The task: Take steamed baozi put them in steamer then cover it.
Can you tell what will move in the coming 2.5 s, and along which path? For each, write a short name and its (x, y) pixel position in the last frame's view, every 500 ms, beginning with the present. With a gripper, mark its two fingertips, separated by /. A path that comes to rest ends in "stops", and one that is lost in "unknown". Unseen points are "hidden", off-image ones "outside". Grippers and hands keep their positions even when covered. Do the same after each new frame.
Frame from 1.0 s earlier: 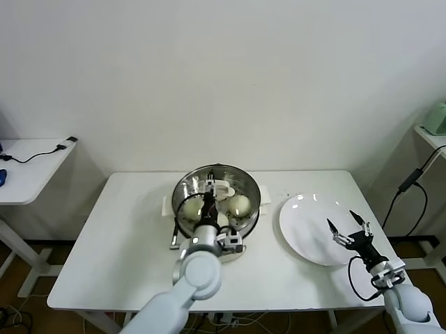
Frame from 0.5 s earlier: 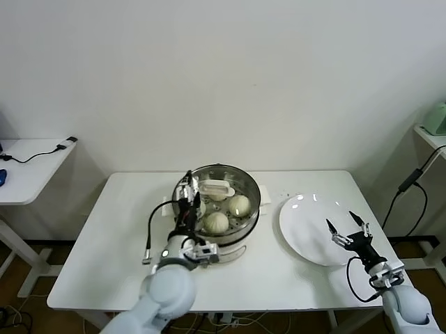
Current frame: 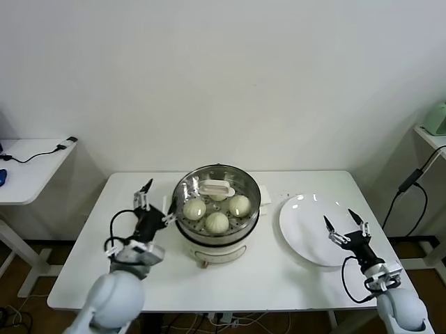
robot's left gripper: (150, 180)/(173, 198) (121, 208)/(151, 217) (109, 222)/(140, 225) stops
robot's right gripper: (348, 210)/(324, 216) (347, 211)/(322, 217) (345, 219)/(318, 224) stops

